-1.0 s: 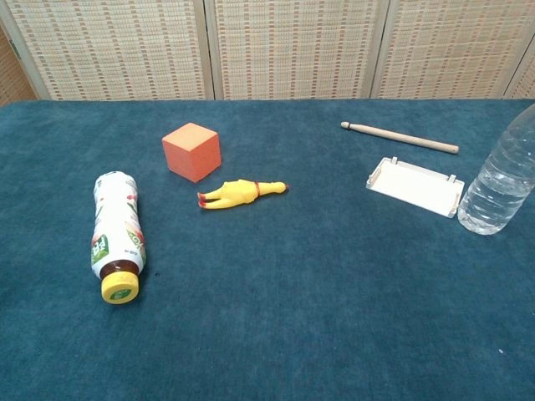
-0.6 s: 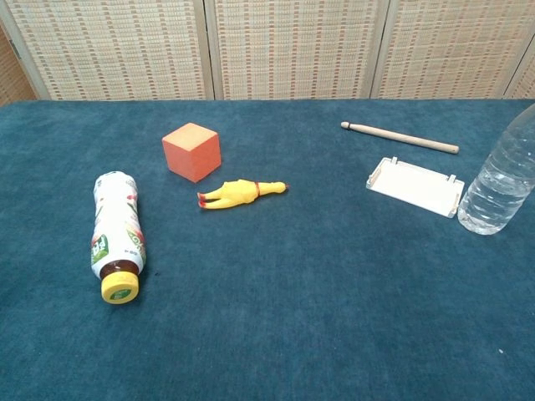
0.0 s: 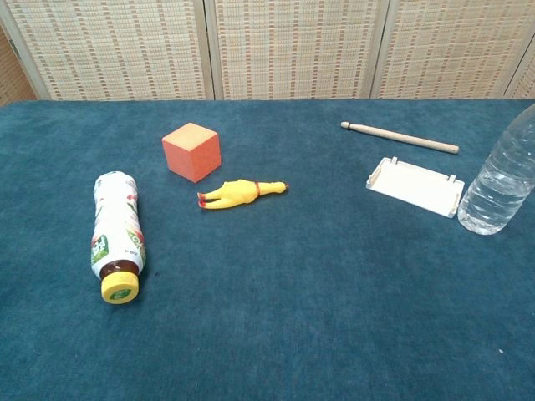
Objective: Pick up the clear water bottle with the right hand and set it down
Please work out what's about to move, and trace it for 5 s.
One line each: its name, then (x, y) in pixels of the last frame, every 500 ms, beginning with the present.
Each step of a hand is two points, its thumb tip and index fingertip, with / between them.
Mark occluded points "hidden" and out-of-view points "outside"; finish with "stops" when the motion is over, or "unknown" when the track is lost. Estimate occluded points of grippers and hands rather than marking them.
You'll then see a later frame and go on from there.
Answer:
clear water bottle: (510, 168) (504, 160) (500, 161) (514, 127) (510, 120) (484, 117) (494, 123) (508, 133) (496, 132) (490, 120) (459, 99)
right robot hand: outside (508, 179)/(518, 88) (484, 166)/(487, 130) (497, 143)/(500, 92) (502, 141)/(495, 88) (483, 110)/(475, 70) (500, 115)/(485, 81) (499, 158)/(490, 106) (479, 149)/(484, 101) (475, 129)/(476, 83) (437, 124)/(457, 63)

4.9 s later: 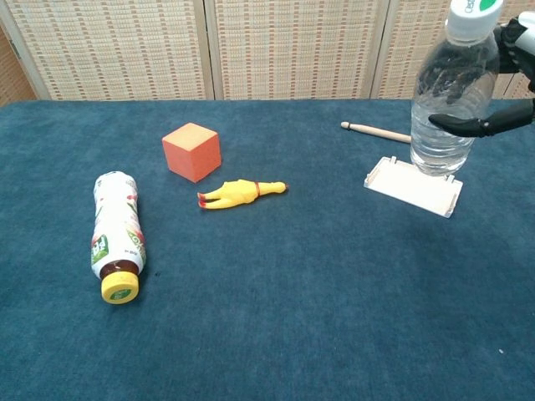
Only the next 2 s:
clear water bottle: (453, 91) (485, 129) (495, 99) (501, 148) (506, 171)
right robot hand: (430, 119)/(451, 55) (465, 147)/(480, 94) (475, 120)/(487, 64) (487, 160)/(490, 115) (504, 180)/(495, 113)

